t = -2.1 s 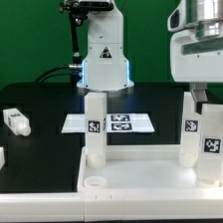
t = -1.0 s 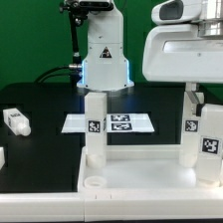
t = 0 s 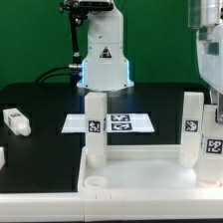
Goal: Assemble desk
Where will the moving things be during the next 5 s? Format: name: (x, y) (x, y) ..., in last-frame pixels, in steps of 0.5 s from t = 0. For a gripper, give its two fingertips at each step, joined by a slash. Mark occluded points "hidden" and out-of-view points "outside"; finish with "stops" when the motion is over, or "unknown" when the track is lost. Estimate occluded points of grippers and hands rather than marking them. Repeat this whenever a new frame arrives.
gripper: (221, 116)/outside (217, 111)/outside (211, 111)/outside (196, 122)/outside (208, 123)/outside (213, 123)/(214, 123) (215, 99)/outside (187, 103)/outside (198, 119)/outside (207, 120)/outside (208, 117)/outside

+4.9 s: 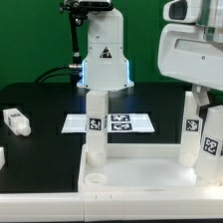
white square table leg: (213, 146) (212, 146) (211, 147) (205, 148) (200, 148) (200, 148) (201, 147) (200, 147) stops
white tabletop: (150, 170) (150, 171) (149, 171) (144, 170) (139, 169) (139, 167) (140, 168) stops
gripper: (210, 118)/outside (210, 118)/(212, 126) (218, 119)/outside (211, 120)/outside (193, 127)/outside (207, 129)/outside (216, 131)/(216, 131) (218, 131)/outside (198, 117)/outside (178, 120)/outside (188, 122)/(215, 126)

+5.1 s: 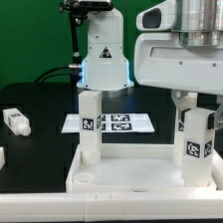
white square table leg: (198, 147) (204, 148) (210, 148) stops
white tabletop: (141, 169) (146, 171) (150, 171) stops
gripper: (192, 122)/(212, 126) (203, 119)/(212, 124) (219, 122)/(218, 128) (221, 118)/outside (201, 119)/outside (205, 124)/outside (210, 122)/(221, 127) (213, 122)/(216, 128) (218, 122)/(215, 130) (206, 123)/outside (188, 127)/outside

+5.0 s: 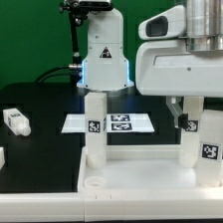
white square table leg: (210, 148) (209, 148) (202, 147) (194, 148) (191, 148) (187, 147) (184, 147) stops
white tabletop: (150, 171) (150, 171) (144, 169) (140, 167) (139, 162) (136, 161) (135, 164) stops
gripper: (188, 127)/outside (200, 128)/(221, 129) (191, 124)/(203, 129) (190, 124)/(191, 131) (192, 123)/(187, 130) (193, 123)/(185, 131) (198, 113)/(189, 126) (195, 113)/(187, 125) (169, 83)/(161, 90) (148, 86)/(144, 92) (112, 81)/(120, 84)

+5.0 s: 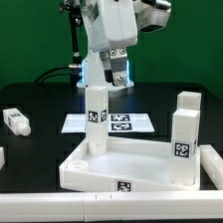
gripper: (112, 81)/(120, 84) (78, 86)/(82, 88) (64, 88)/(72, 89) (26, 92)/(57, 90) (16, 96)/(54, 92) (9, 105)/(47, 101) (6, 112)/(41, 104) (9, 116)/(42, 108) (5, 126)/(35, 120) (3, 126)/(34, 120) outside/(28, 121)

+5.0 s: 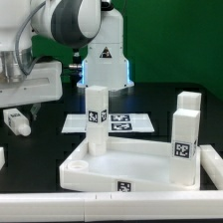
white square table leg: (16, 122) (16, 122) (16, 122) (16, 122) (16, 122) (16, 122) (17, 120) (25, 110) (30, 108) (31, 114) (32, 119)
gripper: outside/(28, 121) (14, 123)/(16, 123) (18, 119)/(18, 119) (21, 121)/(38, 119) (5, 124)/(35, 121) (2, 124)/(27, 121) (14, 121)/(27, 119) (24, 108)/(36, 103) (40, 113)/(45, 106) (38, 114)/(39, 107) (43, 119)/(38, 112)

